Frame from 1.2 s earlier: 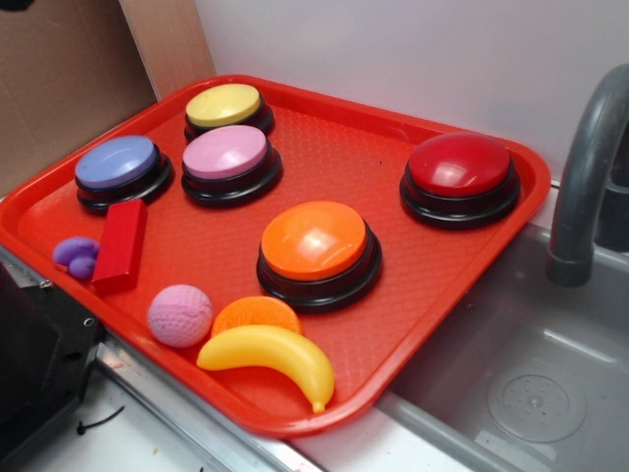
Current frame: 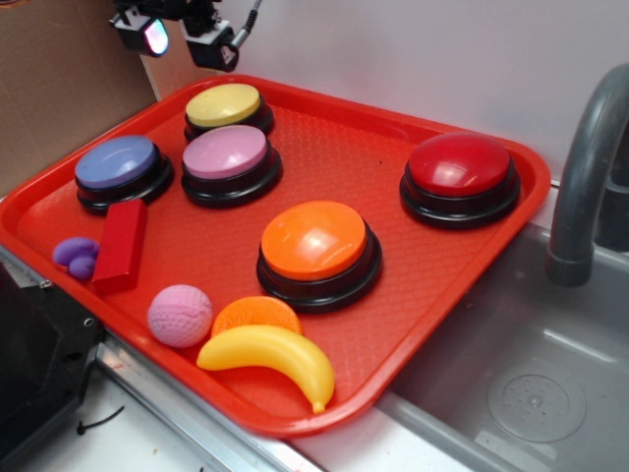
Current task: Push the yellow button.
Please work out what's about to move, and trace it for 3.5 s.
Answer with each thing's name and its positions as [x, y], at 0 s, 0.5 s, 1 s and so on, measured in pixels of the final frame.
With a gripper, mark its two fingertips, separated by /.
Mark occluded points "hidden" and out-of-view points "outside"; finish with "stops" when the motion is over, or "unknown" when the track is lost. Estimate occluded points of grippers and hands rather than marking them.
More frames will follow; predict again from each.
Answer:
robot's right gripper: [159, 51]/[216, 61] [185, 75]/[237, 83] [191, 89]/[241, 97] [196, 96]/[244, 106] [184, 97]/[230, 110] [153, 55]/[205, 68] [142, 48]/[195, 61] [139, 30]/[193, 44]

